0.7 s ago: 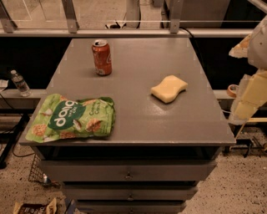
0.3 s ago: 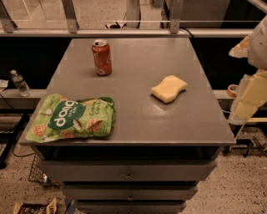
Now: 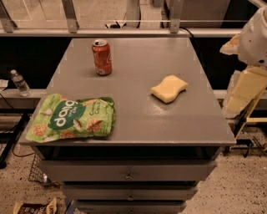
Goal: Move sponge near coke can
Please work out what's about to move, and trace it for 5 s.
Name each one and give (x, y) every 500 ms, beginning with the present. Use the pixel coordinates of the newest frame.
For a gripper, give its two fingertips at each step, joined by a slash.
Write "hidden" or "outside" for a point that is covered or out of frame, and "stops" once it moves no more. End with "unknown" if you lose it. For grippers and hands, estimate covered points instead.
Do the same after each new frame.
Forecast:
yellow sponge: (169, 89) (169, 89) (169, 89) (169, 89) (169, 89) (169, 89) (168, 88) (167, 87) (167, 83) (167, 80) (161, 75)
robot gripper: (227, 115)/(222, 51) (210, 108)/(206, 53) (198, 104)/(196, 56) (188, 102)/(190, 58) (182, 102)/(186, 62) (178, 103)/(183, 68) (174, 102)/(177, 76) (171, 100)/(174, 80) (172, 95)/(174, 76) (172, 92)/(174, 73) (167, 85)/(168, 67)

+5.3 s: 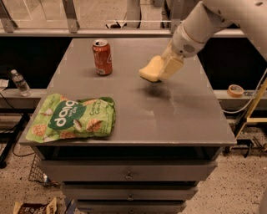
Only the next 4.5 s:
yellow sponge: (155, 69) (140, 62) (130, 63) (123, 65) (119, 68) (117, 71) stops
robot gripper: (161, 79)/(162, 61) (147, 73)/(147, 55) (137, 73)/(137, 55) (130, 75)/(131, 57) (126, 78)/(127, 60) (123, 80)/(124, 62) (123, 80)/(123, 62) (123, 85)/(124, 55) (124, 87)/(124, 51) (126, 86)/(127, 50)

